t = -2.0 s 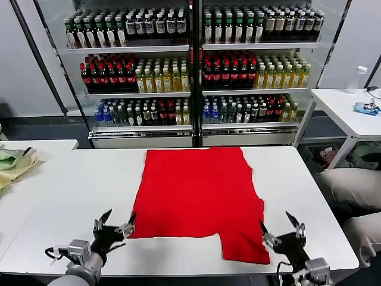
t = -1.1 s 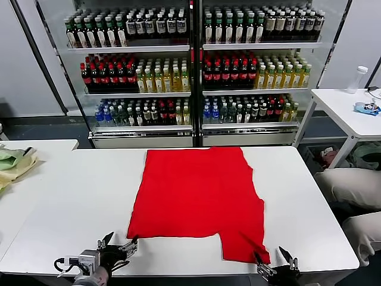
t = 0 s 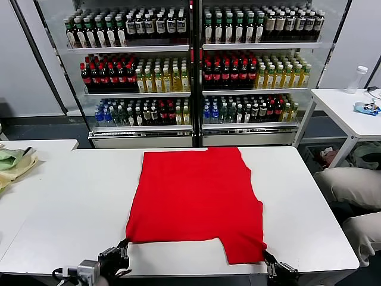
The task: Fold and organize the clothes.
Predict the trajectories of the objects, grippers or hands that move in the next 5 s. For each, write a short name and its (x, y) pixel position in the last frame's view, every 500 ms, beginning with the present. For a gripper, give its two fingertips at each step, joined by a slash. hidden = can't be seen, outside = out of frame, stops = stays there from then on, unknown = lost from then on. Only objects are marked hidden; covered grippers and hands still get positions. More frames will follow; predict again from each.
red t-shirt: (196, 201) (193, 204) (191, 200) (189, 196) (188, 194) (188, 194) (188, 195) (188, 195) (189, 198) (190, 208) (188, 216)
robot's left gripper: (126, 239)/(127, 240) (114, 258)/(115, 258) (119, 233)/(120, 233) (120, 218)/(121, 218) (120, 212)/(123, 212) (108, 211)/(125, 212) (106, 223)/(130, 224) (117, 224)/(126, 224) (123, 227)/(124, 227) (116, 239)/(118, 239) (106, 235)/(117, 236)
robot's right gripper: (270, 249)/(268, 250) (272, 246)/(270, 246) (265, 217)/(263, 217) (257, 202)/(255, 202) (248, 194)/(244, 194) (253, 193)/(236, 195) (264, 215)/(242, 217) (257, 218)/(248, 219) (258, 222)/(256, 222) (268, 234)/(266, 234) (269, 224)/(259, 225)

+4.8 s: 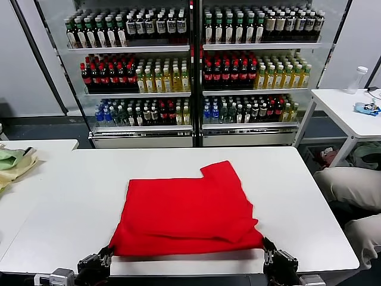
red t-shirt: (189, 215) (188, 218) (188, 218) (188, 218) (188, 218) (188, 218) (187, 219) (186, 221) (186, 228) (186, 232) (186, 233)
robot's left gripper: (110, 244)/(114, 245) (109, 210)/(128, 212) (119, 183)/(139, 186) (119, 180)/(137, 182) (116, 180)/(135, 182) (123, 181)/(133, 182) (128, 181)/(129, 181) (122, 183)/(123, 183) (118, 200)/(119, 200) (117, 217)/(118, 217) (113, 219)/(114, 220)
robot's right gripper: (269, 236)/(264, 236) (264, 193)/(246, 194) (251, 164)/(231, 164) (240, 158)/(221, 158) (236, 161)/(218, 161) (231, 163)/(222, 163) (229, 160)/(227, 160) (244, 163)/(242, 163) (250, 190)/(248, 190) (255, 202)/(254, 202) (261, 205)/(259, 206)

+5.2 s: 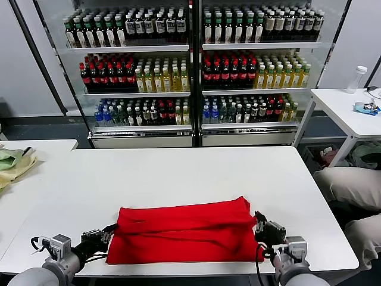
red t-shirt: (186, 234) (186, 234) (186, 234) (186, 234) (166, 231) (140, 228) (126, 226) (140, 228) (140, 229) (140, 229) (123, 225)
robot's left gripper: (115, 224)/(116, 224) (107, 213)/(122, 217) (104, 223)/(128, 222) (111, 230)/(124, 228) (117, 227)/(118, 227) (61, 207)/(63, 206) (85, 199)/(87, 199) (145, 208)/(149, 208) (123, 194)/(142, 194) (94, 216)/(119, 214) (99, 225)/(114, 222)
robot's right gripper: (259, 212)/(257, 212) (267, 216)/(252, 217) (269, 216)/(243, 219) (267, 218)/(242, 221) (268, 218)/(243, 220) (267, 215)/(242, 218) (269, 213)/(244, 216) (269, 212)/(243, 215) (266, 210)/(241, 213) stops

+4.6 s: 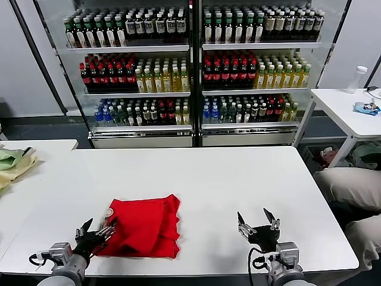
red t-shirt: (140, 229) (119, 224) (97, 219) (89, 217) (133, 221) (171, 226) (183, 229) (183, 229) (184, 229) (186, 228) (193, 227)
robot's left gripper: (92, 218)/(116, 216) (101, 225)/(113, 222) (103, 222)/(104, 222) (43, 202)/(46, 201) (81, 195)/(83, 195) (159, 193)/(167, 193) (110, 174)/(134, 176) (93, 178)/(121, 180) (91, 180)/(119, 182) (95, 182)/(123, 184) (96, 183)/(124, 185)
robot's right gripper: (266, 210)/(240, 213) (265, 210)/(240, 213) (266, 210)/(240, 213) (267, 209)/(241, 212) (268, 210)/(242, 213) (267, 210)/(241, 213) (263, 209)/(238, 212) (249, 220)/(225, 223) (243, 227)/(220, 231) (231, 235)/(223, 236) (235, 217)/(233, 218)

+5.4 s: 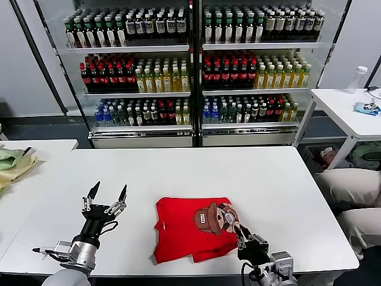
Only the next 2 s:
robot's left gripper: (98, 184)/(125, 187) (100, 183)/(127, 186) (102, 174)/(129, 178) (97, 168)/(124, 172) (99, 170)/(126, 175)
robot's right gripper: (239, 226)/(236, 227) (262, 207)/(243, 209) (276, 180)/(249, 184) (279, 162)/(253, 167) (289, 160)/(262, 165)

